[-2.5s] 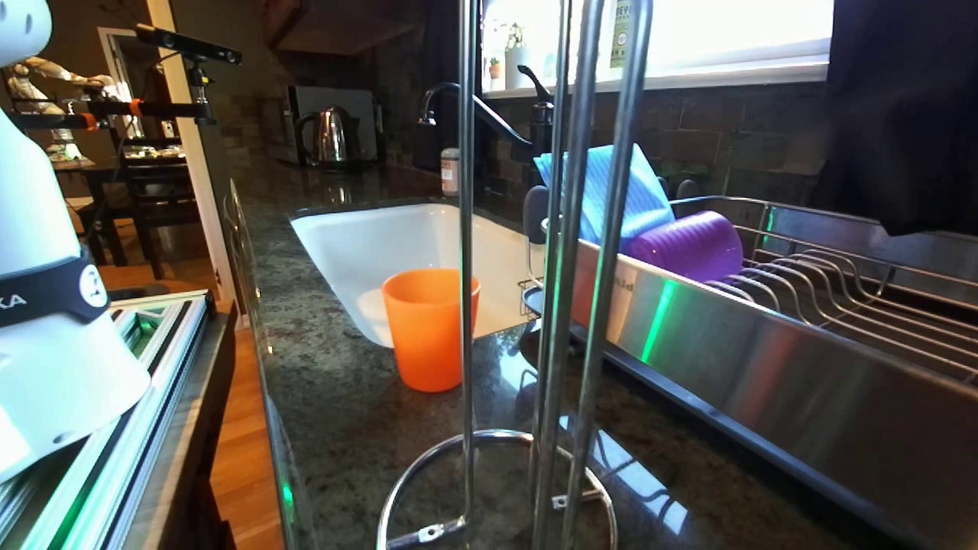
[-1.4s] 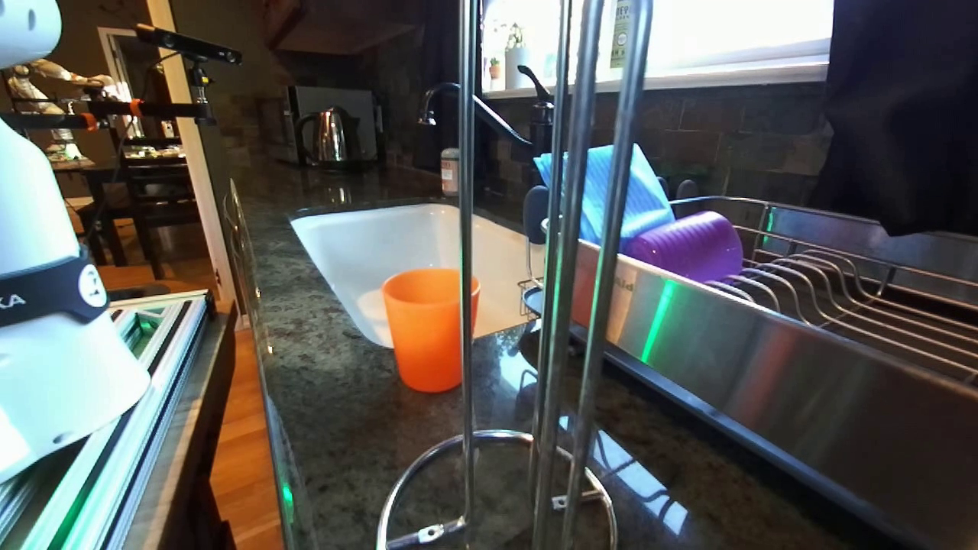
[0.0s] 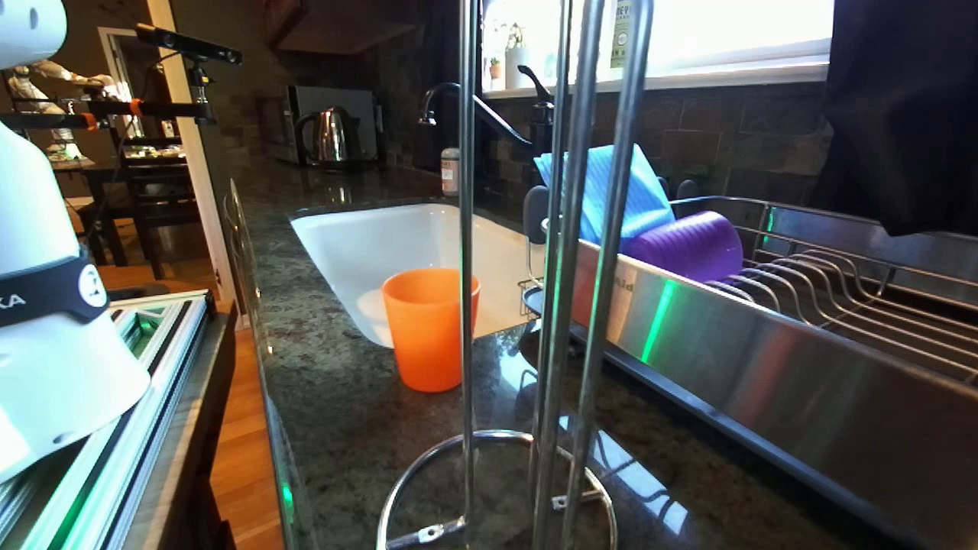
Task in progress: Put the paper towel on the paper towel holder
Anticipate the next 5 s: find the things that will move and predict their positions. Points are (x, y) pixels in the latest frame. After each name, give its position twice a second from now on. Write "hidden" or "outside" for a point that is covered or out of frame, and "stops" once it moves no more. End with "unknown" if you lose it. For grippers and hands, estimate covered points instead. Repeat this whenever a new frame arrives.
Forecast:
white paper towel roll: hidden hidden hidden hidden hidden hidden hidden (683, 8) (521, 18) (509, 36) (493, 69)
metal wire paper towel holder: (524, 312) (524, 312) (524, 312) (524, 312) (524, 312) (524, 312) (522, 312) (518, 312) (498, 312) stops

